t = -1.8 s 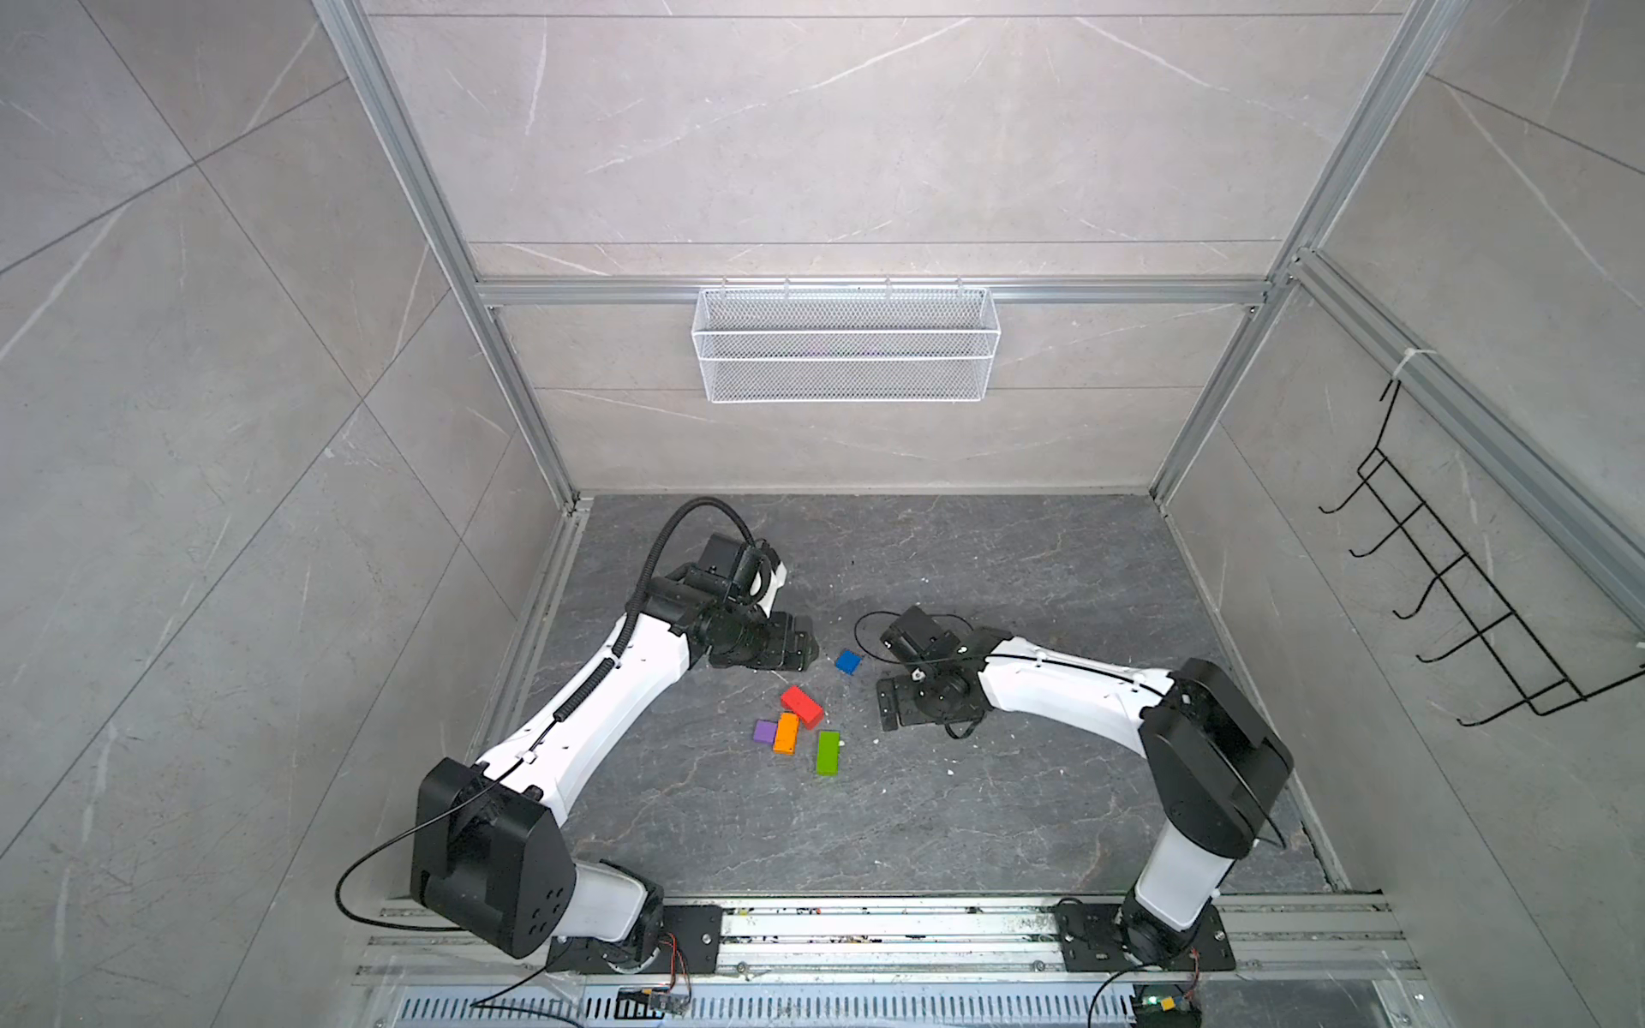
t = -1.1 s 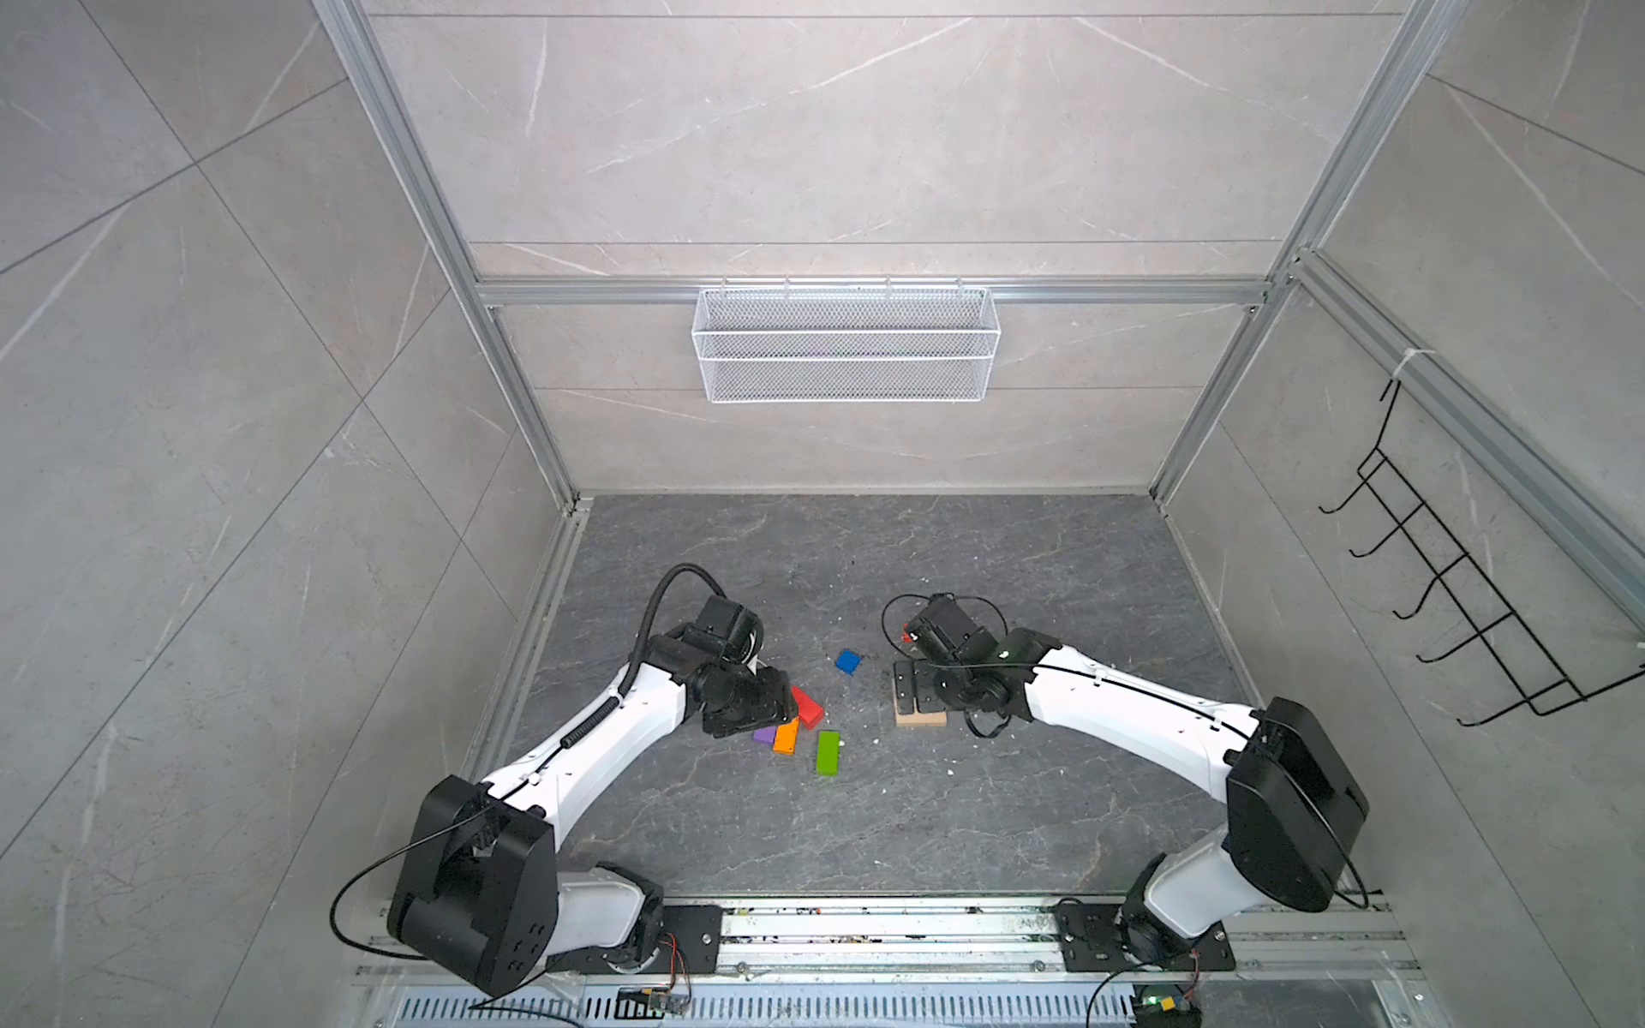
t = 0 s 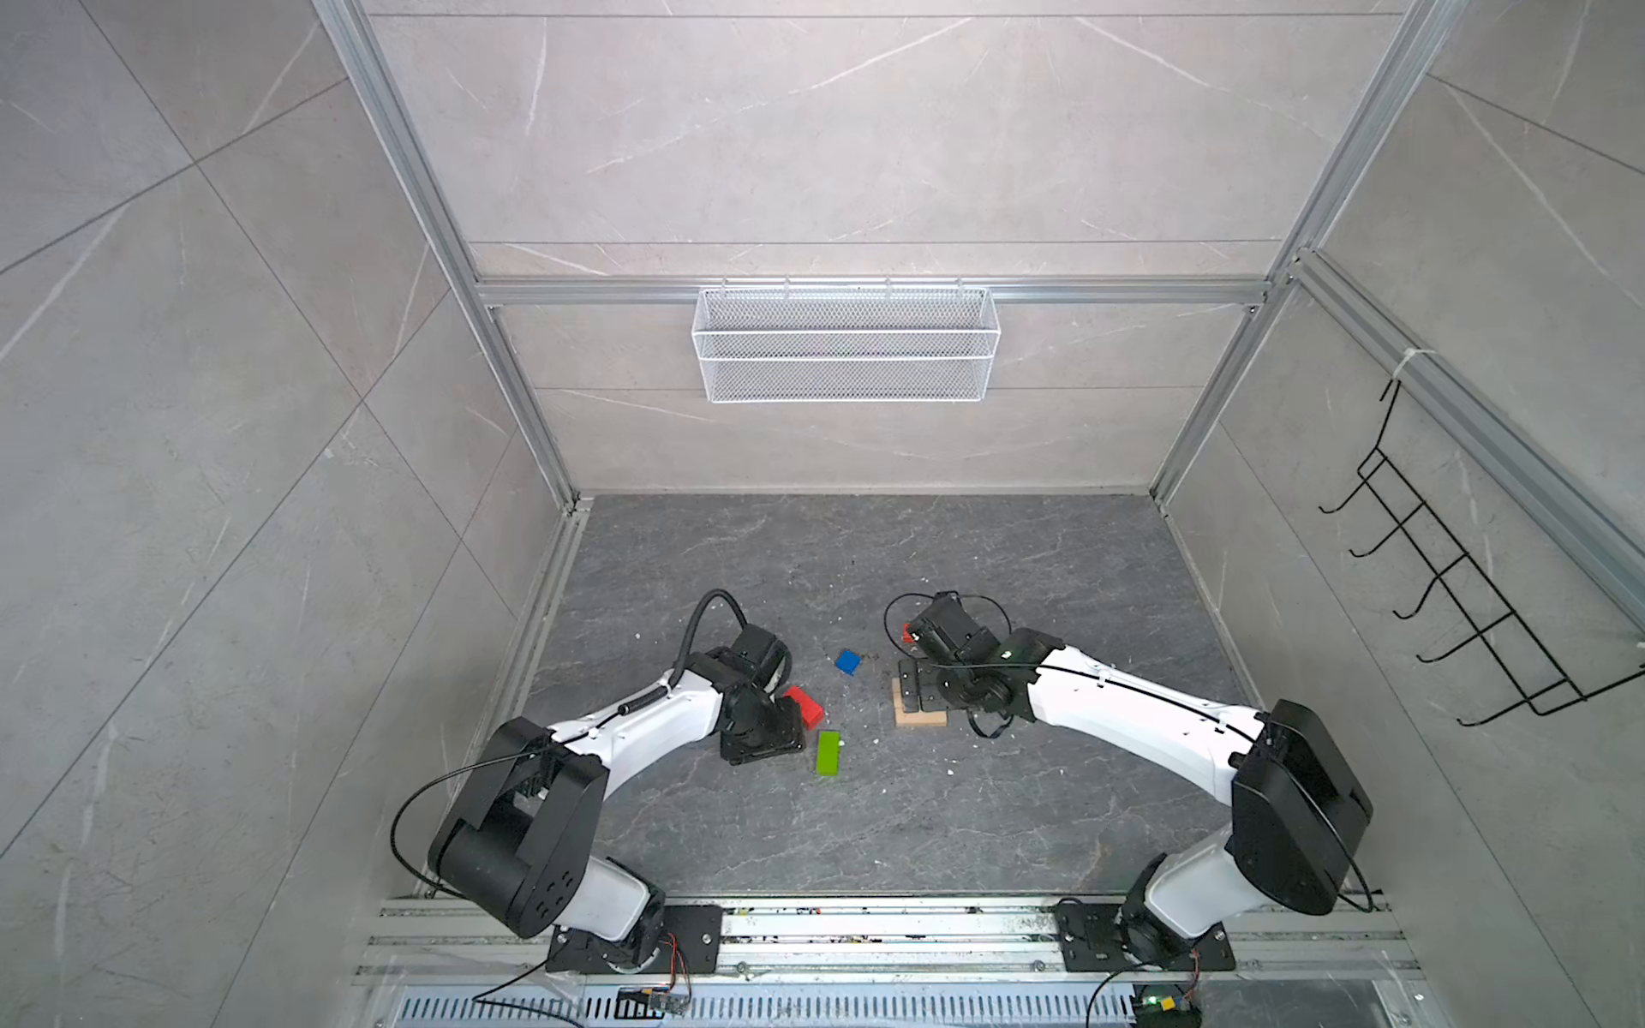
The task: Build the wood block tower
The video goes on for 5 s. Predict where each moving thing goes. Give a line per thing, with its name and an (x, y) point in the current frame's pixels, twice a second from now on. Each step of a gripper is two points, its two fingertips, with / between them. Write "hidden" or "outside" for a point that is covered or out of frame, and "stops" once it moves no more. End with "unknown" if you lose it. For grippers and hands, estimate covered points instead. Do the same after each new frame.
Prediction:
orange rectangular block: hidden (786, 735) (785, 736) (784, 738) (788, 723) (816, 705) (882, 694) (911, 693) stops
left gripper: (776, 750)/(805, 740) (771, 738)/(805, 732) (771, 736)/(801, 736) (771, 738)/(797, 740) (777, 724)/(803, 727) (803, 708)/(829, 707) (868, 697)/(892, 690) (899, 696)/(923, 689) stops
right gripper: (905, 709)/(900, 666) (907, 712)/(902, 666) (907, 712)/(902, 666) (907, 712)/(902, 666) (910, 715)/(905, 667) (920, 720)/(916, 671) (943, 727)/(941, 678) (957, 730)/(956, 681) stops

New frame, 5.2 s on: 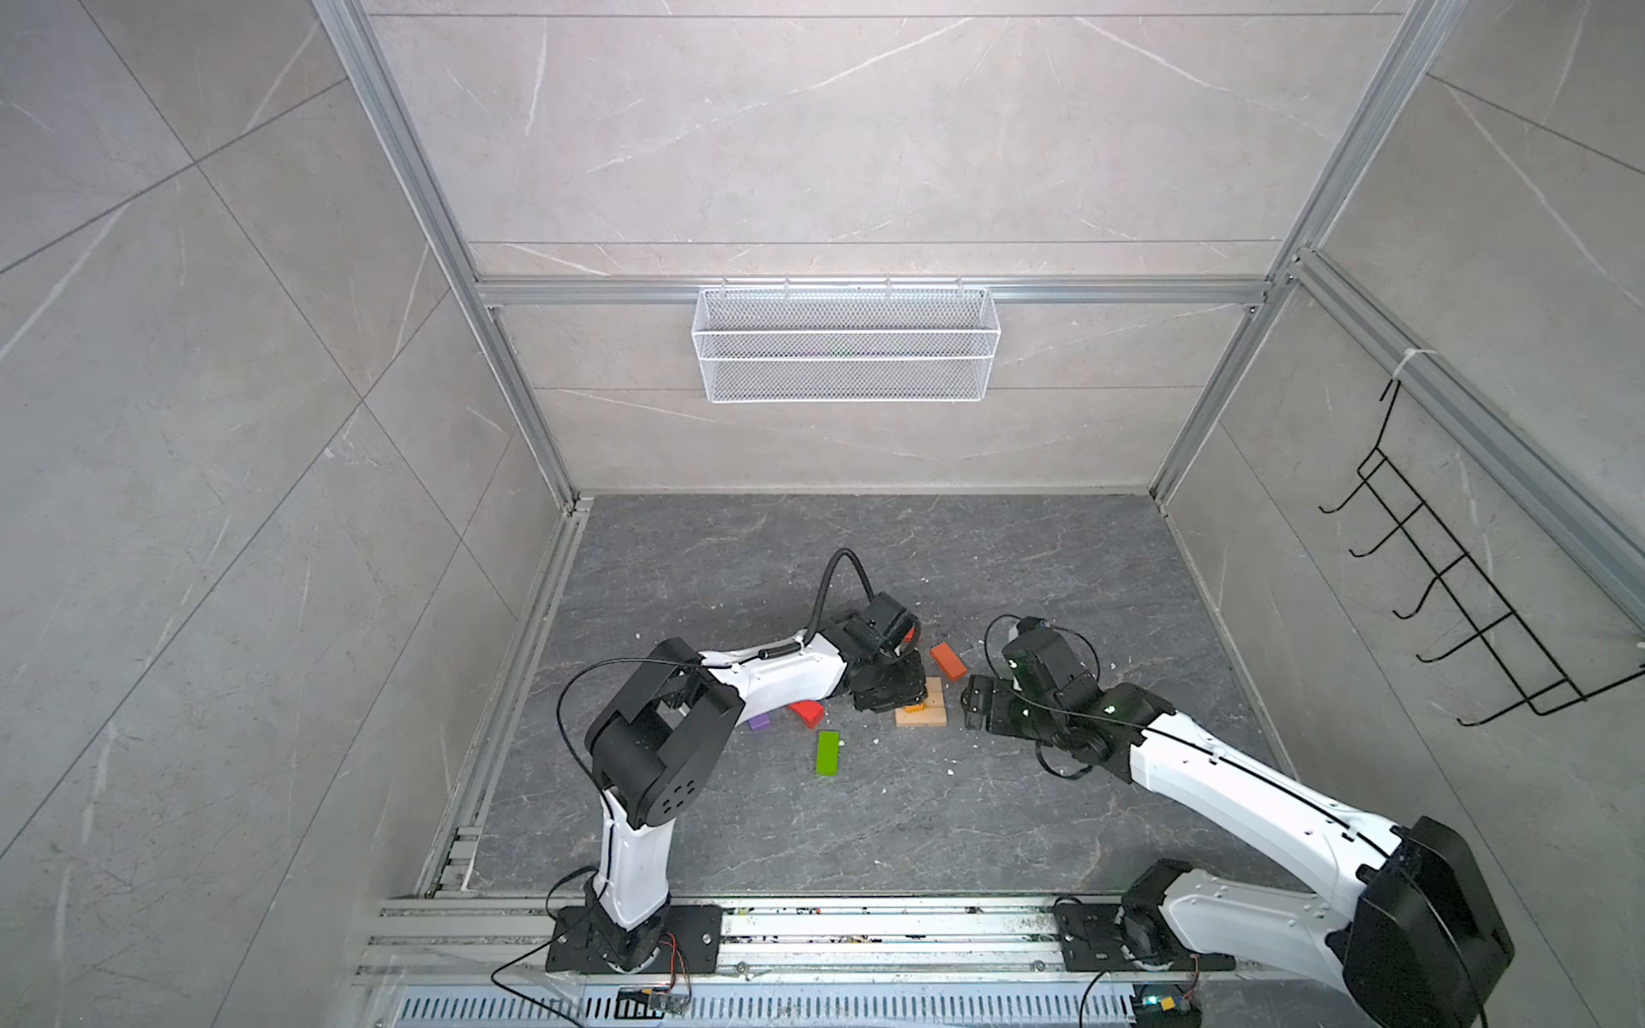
left gripper: (902, 699)/(925, 694) (902, 699)/(925, 694) (902, 699)/(925, 694) (902, 701)/(927, 696) (900, 702)/(930, 696) (900, 702)/(930, 694) (868, 656)/(885, 639) (803, 651)/(815, 631) (767, 656)/(776, 636) stops
right gripper: (964, 730)/(964, 681) (964, 730)/(964, 681) (964, 730)/(964, 681) (964, 730)/(964, 681) (964, 730)/(964, 681) (959, 722)/(959, 673) (913, 751)/(911, 702) (856, 764)/(852, 717) (816, 772)/(811, 728) stops

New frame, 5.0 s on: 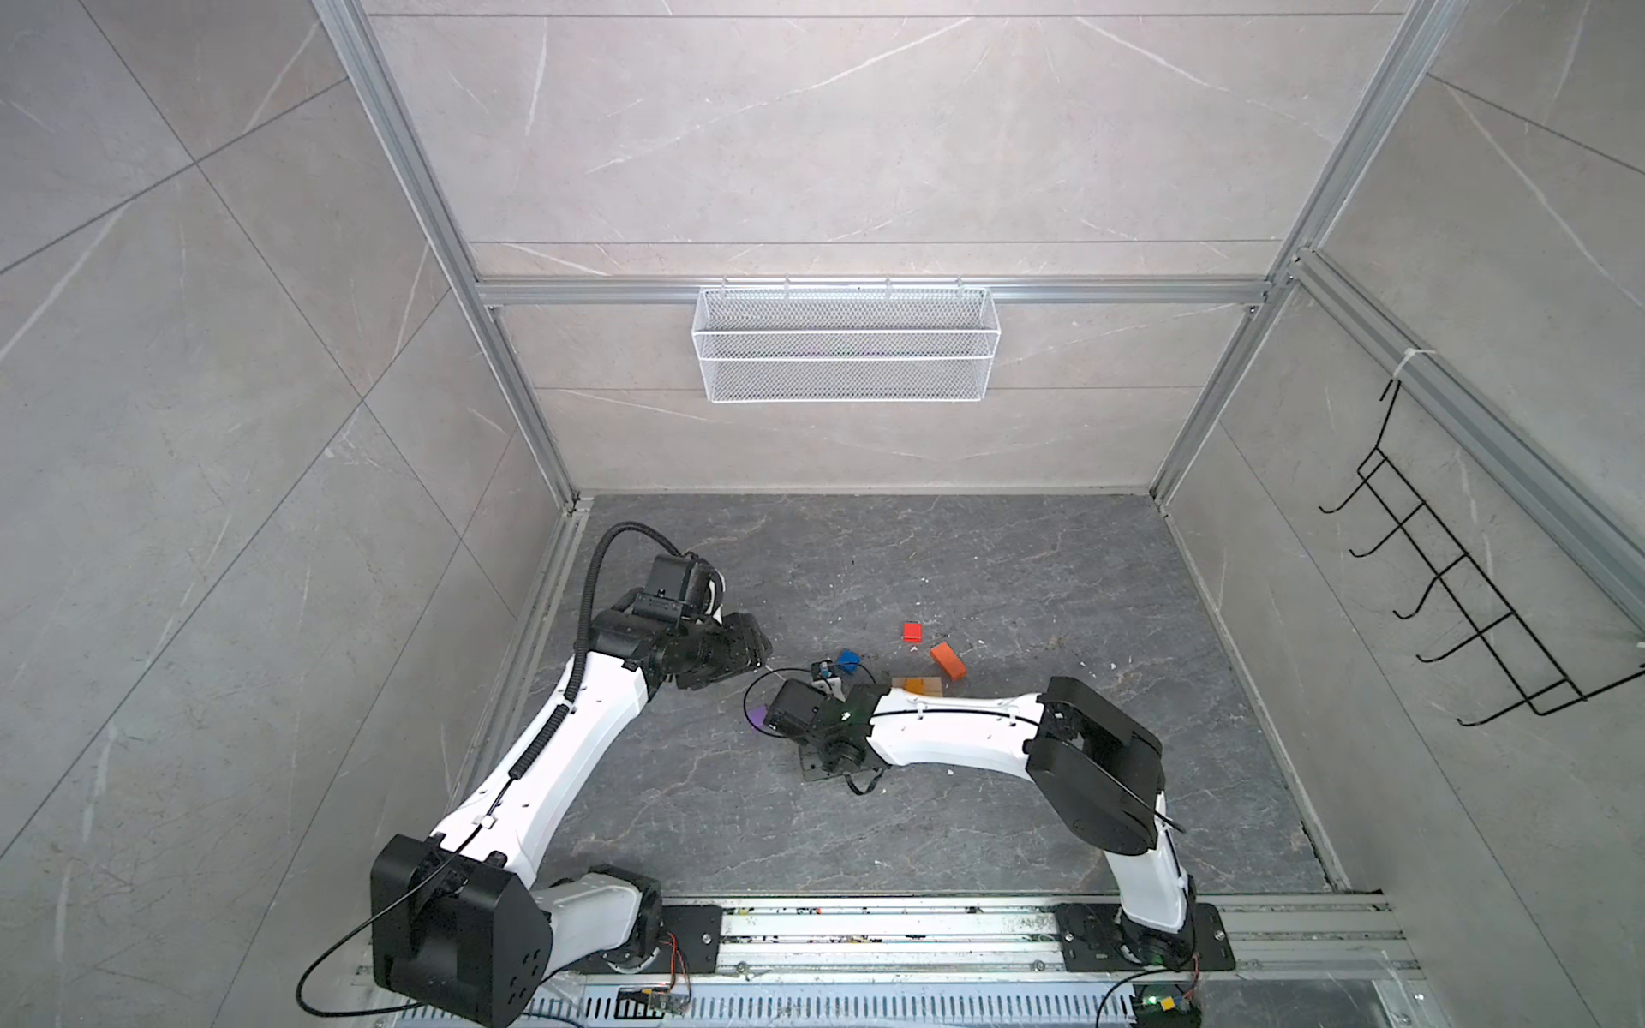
left gripper: (761, 663)/(771, 642) (771, 668)/(781, 648) (812, 668)/(820, 650) (863, 678)/(871, 663) (890, 687)/(894, 672) stops
right gripper: (817, 776)/(815, 735) (825, 774)/(820, 735) (902, 731)/(899, 690) (932, 714)/(934, 677) (940, 708)/(942, 674) (936, 707)/(941, 673) (933, 707)/(938, 676) (933, 709)/(936, 676) (938, 708)/(939, 674) stops

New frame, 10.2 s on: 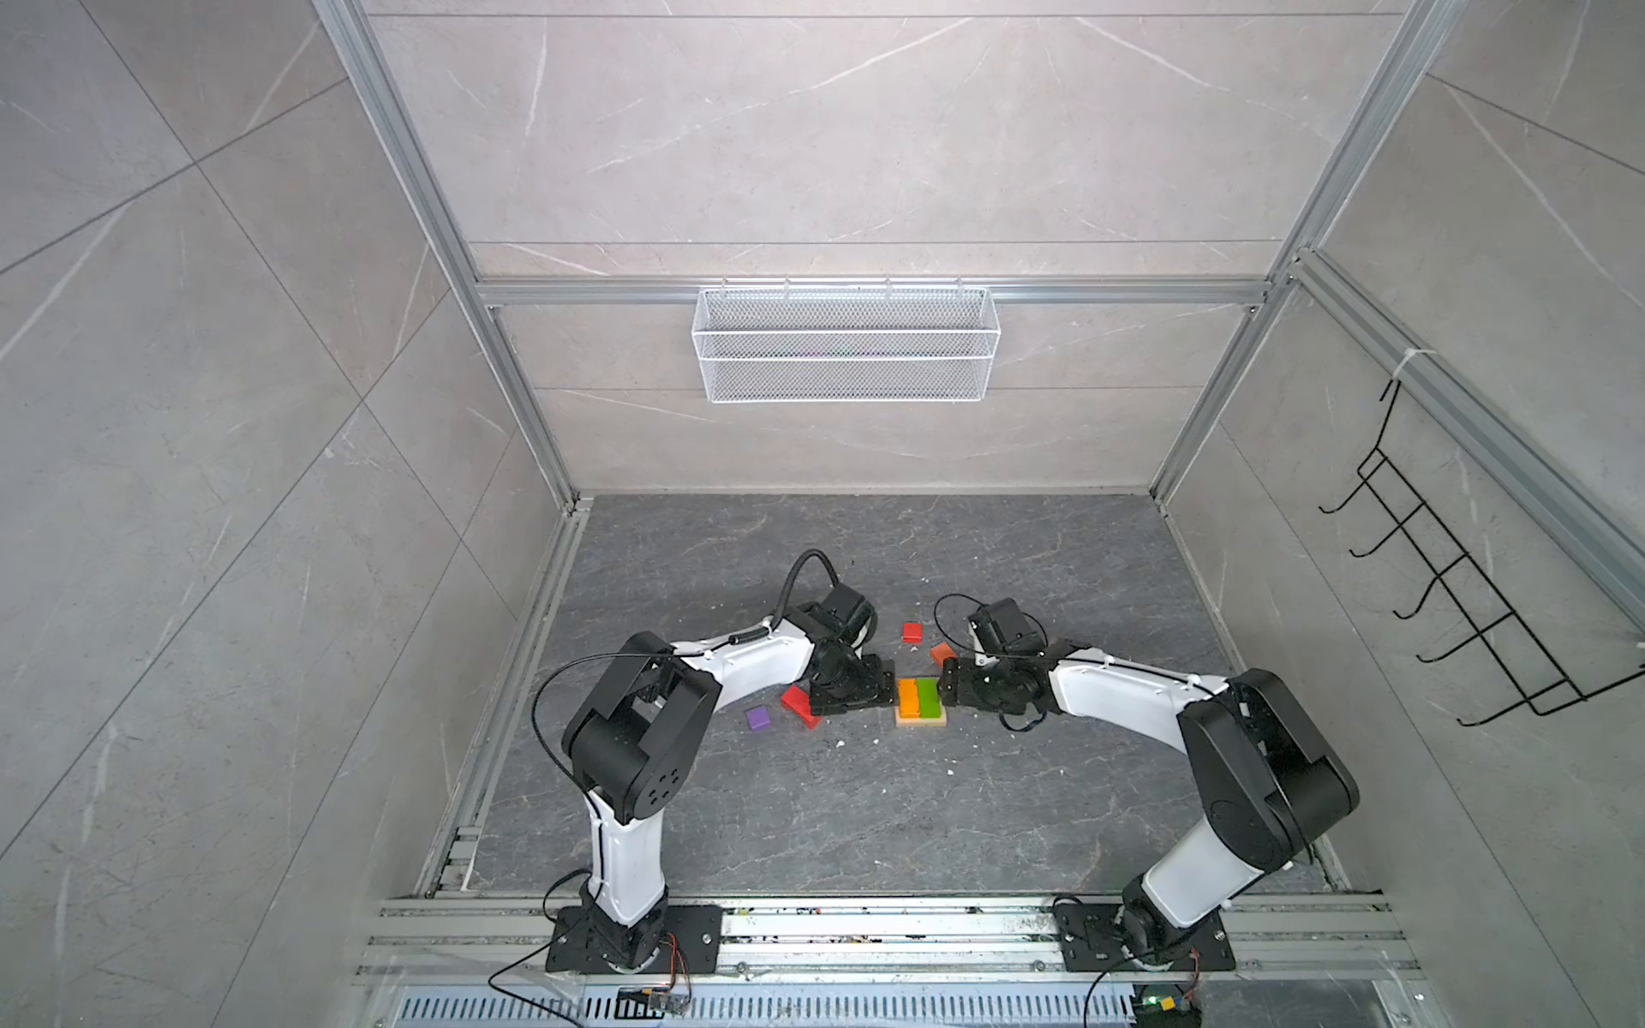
red rectangular block: (802, 704) (802, 704) (802, 704) (802, 704) (802, 704) hidden hidden hidden hidden hidden (835, 709)
left gripper: (897, 702)/(897, 684) (894, 702)/(894, 684) (883, 680)/(883, 656) (854, 682)/(856, 652) (824, 704)/(829, 671) (821, 718)/(833, 684) (817, 732)/(838, 696) (833, 728)/(846, 695) (851, 722)/(856, 694) (853, 709)/(857, 678) (840, 686)/(840, 655)
right gripper: (941, 704)/(938, 676) (949, 704)/(946, 673) (950, 689)/(948, 657) (933, 683)/(927, 650) (906, 688)/(901, 655) (906, 684)/(901, 650) (907, 684)/(902, 650) (913, 686)/(908, 651) (920, 689)/(915, 653) (913, 697)/(909, 659) (893, 710)/(890, 668)

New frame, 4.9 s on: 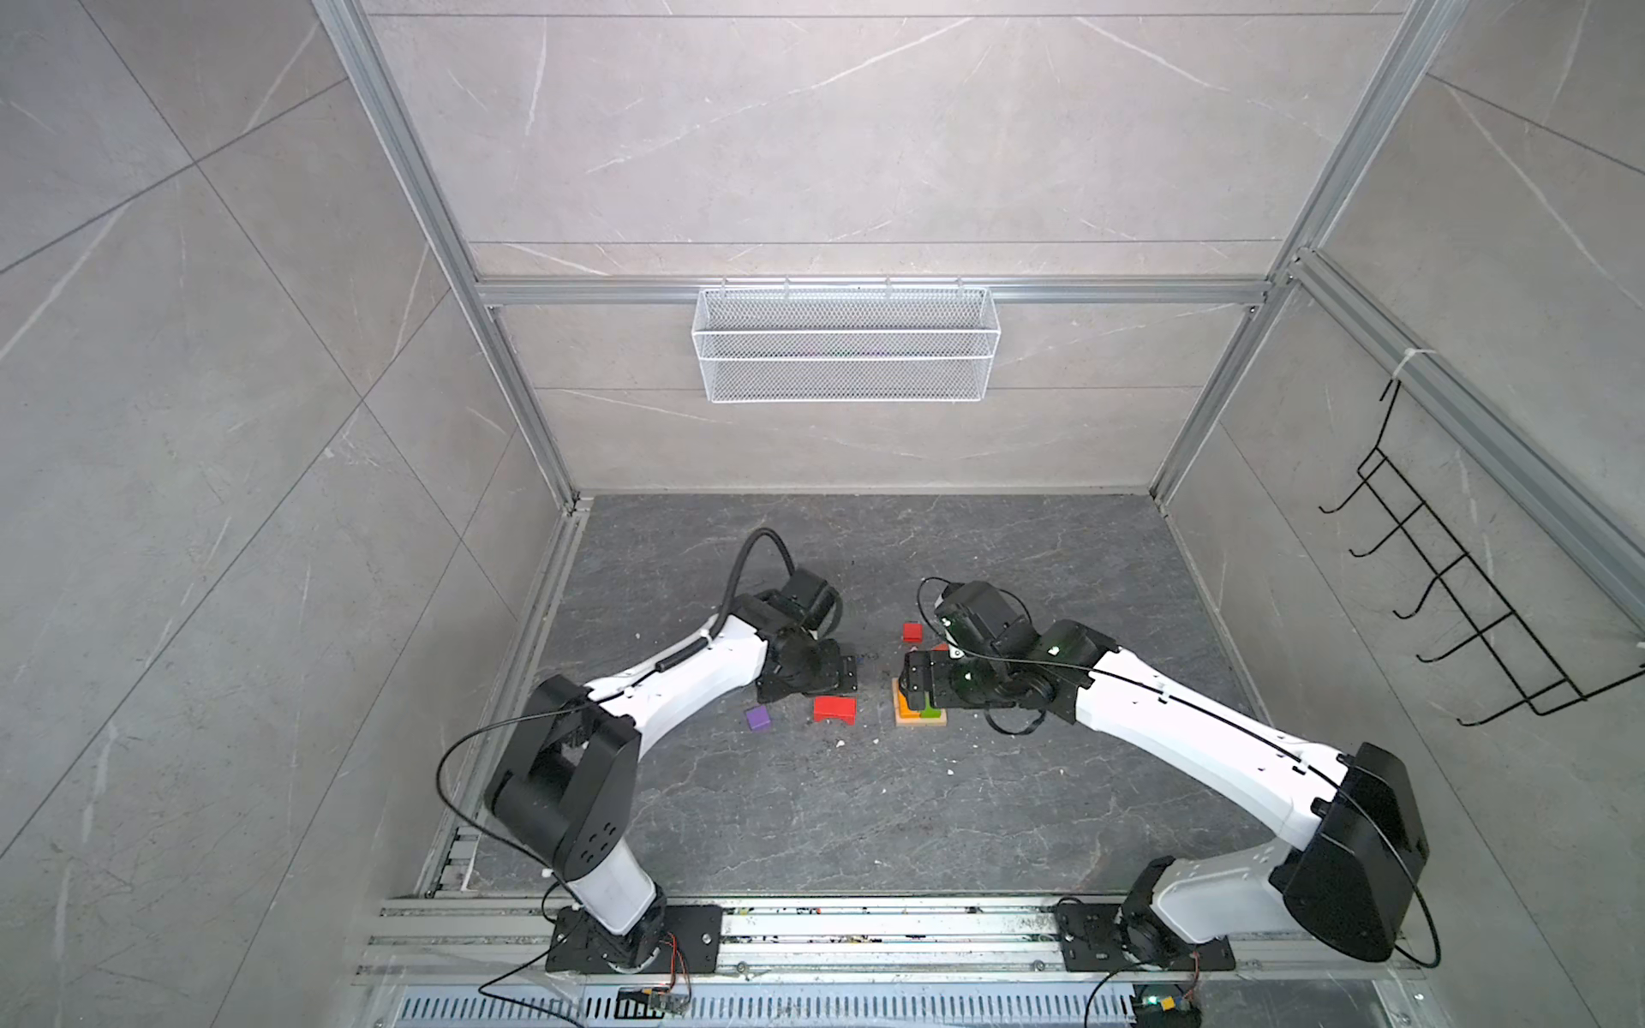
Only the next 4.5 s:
left gripper: (853, 694)/(856, 663) (785, 655)/(779, 625) (762, 647)/(755, 617) (751, 646)/(745, 617) (740, 645)/(735, 617) (742, 645)/(737, 617) (757, 645)/(753, 618) (789, 644)/(787, 625) (807, 650)/(807, 637) (807, 650)/(807, 637)
right gripper: (905, 707)/(902, 666) (845, 724)/(842, 678) (825, 727)/(824, 683) (816, 727)/(815, 686) (807, 727)/(807, 689) (811, 726)/(811, 693) (831, 718)/(831, 684) (889, 700)/(887, 667) stops

